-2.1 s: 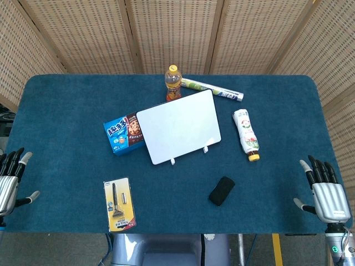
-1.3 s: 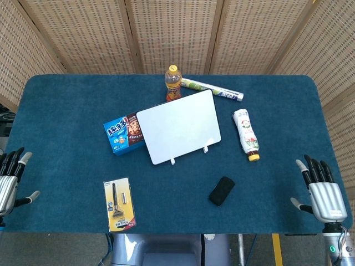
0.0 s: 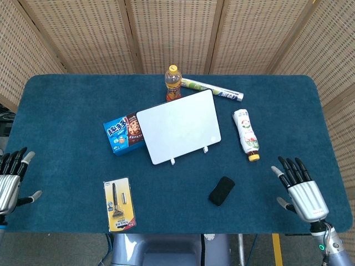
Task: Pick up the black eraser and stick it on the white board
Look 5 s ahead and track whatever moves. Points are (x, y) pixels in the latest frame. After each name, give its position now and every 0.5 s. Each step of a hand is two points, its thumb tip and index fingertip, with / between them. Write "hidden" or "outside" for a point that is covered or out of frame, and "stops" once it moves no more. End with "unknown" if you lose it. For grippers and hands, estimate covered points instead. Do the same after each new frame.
right robot hand: (278, 198)/(272, 167) (261, 202)/(251, 176) (248, 205)/(235, 182) (236, 202)/(223, 181) (228, 202)/(214, 182) (226, 200)/(212, 182) (225, 200)/(210, 182) (225, 199)/(211, 182) (225, 198)/(212, 183) stops

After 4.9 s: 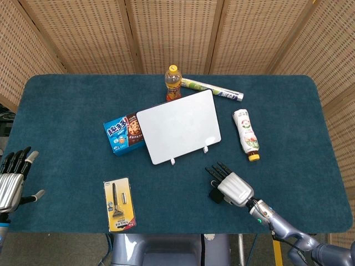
black eraser: (222, 190) (227, 186) (230, 180) (234, 167) (224, 161) (214, 154) (210, 145) (202, 137) (195, 136) (190, 134) (186, 134)
right robot hand: (224, 198)/(212, 184) (230, 194)/(218, 179) (233, 188)/(222, 172) (235, 176)/(230, 157) (224, 170)/(220, 151) (214, 163)/(210, 144) (209, 154)/(206, 135) (202, 146)/(199, 126) (195, 144)/(190, 124) (190, 142)/(185, 122) (188, 143)/(181, 123)

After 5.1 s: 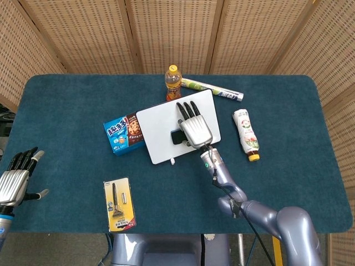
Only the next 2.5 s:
right robot hand: (187, 144)/(180, 123) (187, 143)/(180, 121) (189, 143)/(181, 117) (198, 144)/(192, 110) (233, 155)/(232, 118) (276, 178)/(282, 143)

